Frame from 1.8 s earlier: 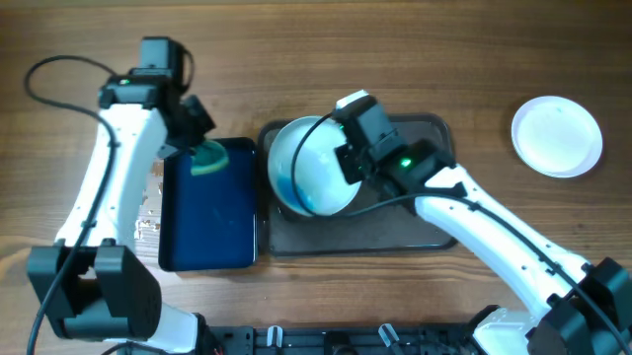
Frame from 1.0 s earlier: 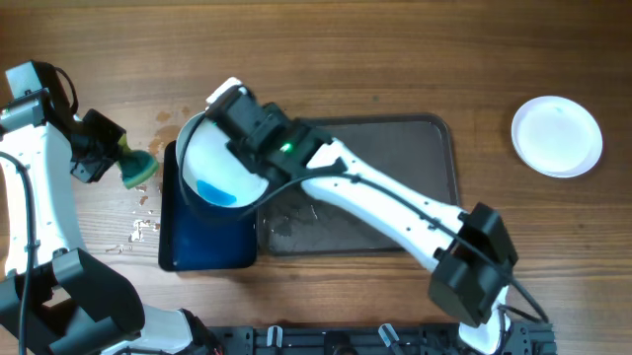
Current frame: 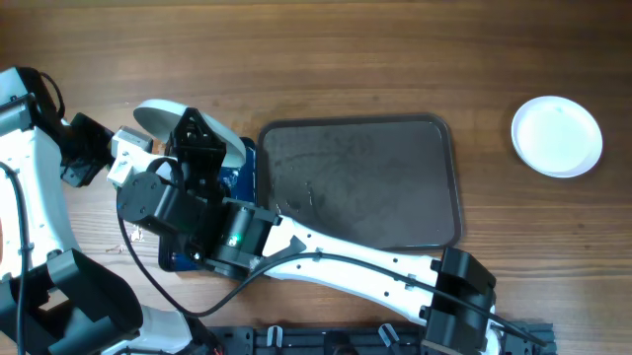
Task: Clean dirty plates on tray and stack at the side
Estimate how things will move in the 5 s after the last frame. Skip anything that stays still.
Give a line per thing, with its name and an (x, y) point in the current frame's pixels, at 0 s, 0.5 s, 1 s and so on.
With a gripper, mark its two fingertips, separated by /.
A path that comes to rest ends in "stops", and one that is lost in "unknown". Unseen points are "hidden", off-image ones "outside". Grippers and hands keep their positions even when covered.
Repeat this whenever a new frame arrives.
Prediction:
light blue plate: (190, 133) (188, 133) (249, 151) (375, 75) (555, 120) (566, 124) (563, 129) (560, 133) stops
green sponge: hidden hidden (147, 162) (222, 154) (232, 155) (231, 158) (230, 159) (227, 165) (219, 177) (224, 222) (223, 220)
robot's left gripper: (108, 159)/(108, 159) (109, 159)/(109, 159) (131, 151)/(131, 150) (213, 135)/(213, 135) (222, 135)/(222, 135) (221, 139)/(221, 139) (221, 140)/(221, 140) (221, 141)/(221, 141) (210, 159)/(210, 158) (216, 206)/(216, 206) (194, 212)/(239, 195)
robot's right gripper: (192, 111)/(192, 111) (192, 112)/(192, 112) (277, 117)/(277, 117) (441, 74)/(441, 74) (596, 156)/(596, 156) (598, 157)/(599, 157) (587, 159)/(588, 160) (592, 154)/(602, 176) (567, 114)/(582, 140) (484, 88)/(511, 106) (457, 89)/(490, 100)

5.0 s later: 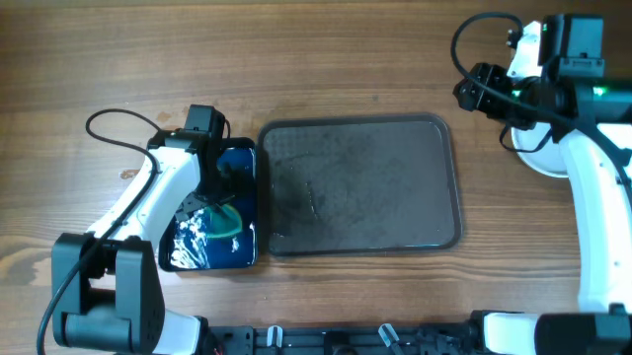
robot's left gripper: (194, 212)/(239, 195) (173, 149)/(224, 129) (127, 189)/(190, 177) (130, 215)/(193, 202) (131, 224)/(194, 210) stops
robot's right gripper: (457, 89)/(490, 100) (513, 87)/(569, 77) (511, 104)/(594, 87) (490, 97)/(561, 83) (497, 93)/(572, 78) (501, 83)/(577, 68) (502, 78)/(569, 84) (501, 72)/(566, 79) (520, 155)/(601, 146) (462, 172)/(519, 158) (457, 180)/(512, 166)

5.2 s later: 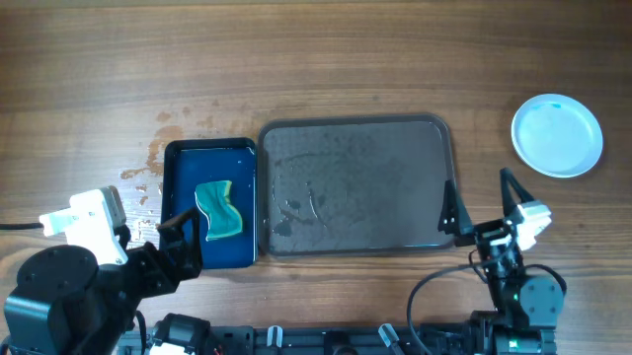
robot's left gripper: (130, 224)/(193, 211) (130, 224)/(193, 211) (130, 224)/(193, 211) (130, 227)/(193, 214) (90, 180)/(156, 157) (113, 168)/(165, 151) (136, 190)/(183, 177) (136, 184)/(182, 174) (139, 178)/(184, 173) (160, 194)/(200, 182) (161, 196)/(201, 183)

